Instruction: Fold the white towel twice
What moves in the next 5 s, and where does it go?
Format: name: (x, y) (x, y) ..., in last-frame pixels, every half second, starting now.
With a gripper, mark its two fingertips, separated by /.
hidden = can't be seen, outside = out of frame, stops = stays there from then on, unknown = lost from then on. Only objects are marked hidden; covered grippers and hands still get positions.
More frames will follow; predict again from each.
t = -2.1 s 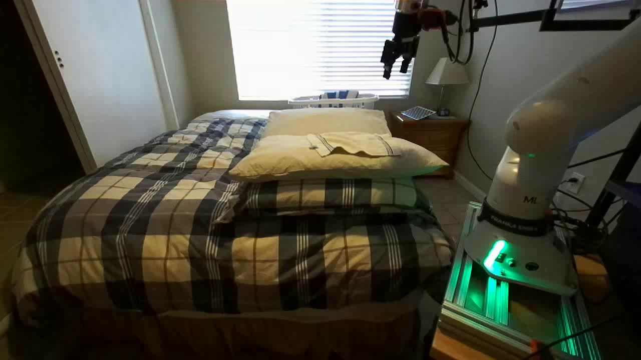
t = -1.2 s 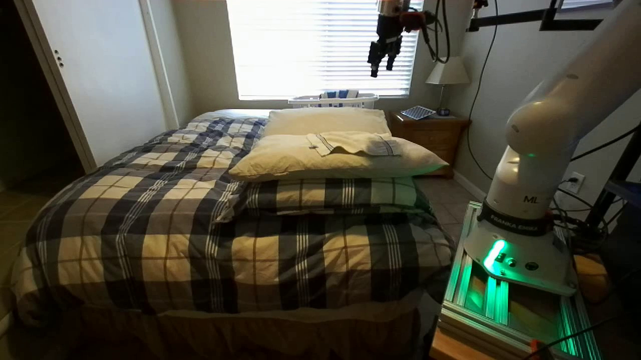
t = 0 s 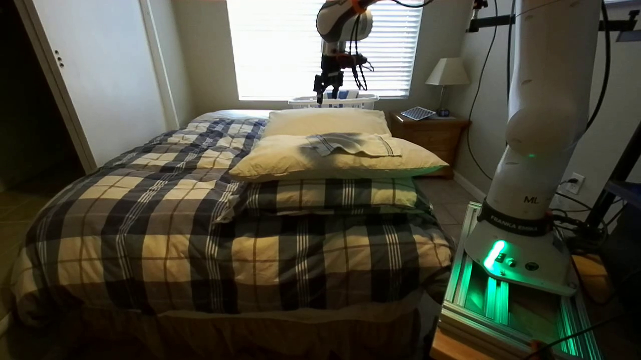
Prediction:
gripper: (334, 98)/(321, 103) (333, 101)/(319, 106) (324, 115)/(310, 120) (320, 124)/(305, 127) (319, 131)/(306, 135) (315, 135)/(309, 137) (312, 134)/(311, 134) (315, 123)/(314, 124) (330, 114)/(330, 114) (341, 121)/(340, 121) (358, 124)/(357, 125)

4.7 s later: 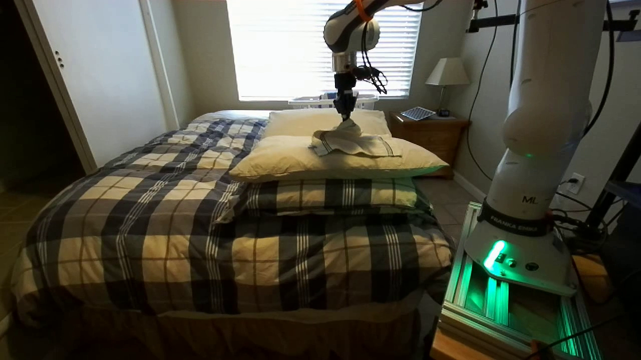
gripper: (347, 123)/(347, 124) (366, 123)/(365, 124) (373, 123)/(373, 123) (380, 127)/(379, 128) (384, 127)/(381, 129) (379, 122)/(370, 126) (348, 114)/(337, 120) (331, 119)/(319, 126) (322, 129)/(314, 137) (323, 136)/(321, 143) (327, 147)/(328, 153)

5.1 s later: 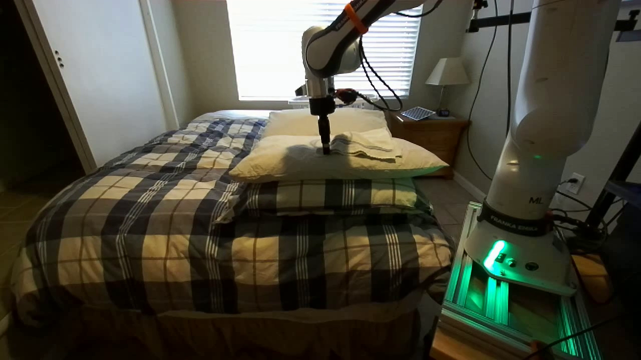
white striped towel: (361, 145) (360, 144) (360, 144) (360, 141) (360, 138) (361, 137) (363, 136) (367, 137) stops
gripper: (327, 149)/(327, 153) (321, 146)/(321, 147) (321, 139)/(321, 139) (325, 126)/(326, 126) (321, 121)/(321, 122) (329, 116)/(329, 116) (338, 115)/(338, 115) (353, 120)/(354, 120) (364, 120)/(364, 120) stops

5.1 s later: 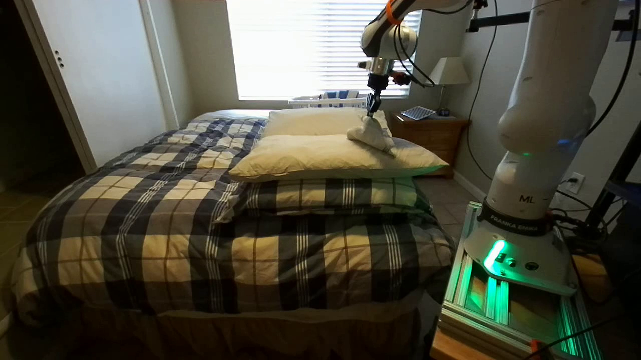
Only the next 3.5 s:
gripper: (369, 121)/(369, 121) (378, 124)/(378, 124) (380, 124)/(380, 124) (384, 118)/(387, 122) (383, 103)/(388, 112) (375, 100)/(376, 106) (371, 97)/(368, 103) (369, 99)/(365, 104)

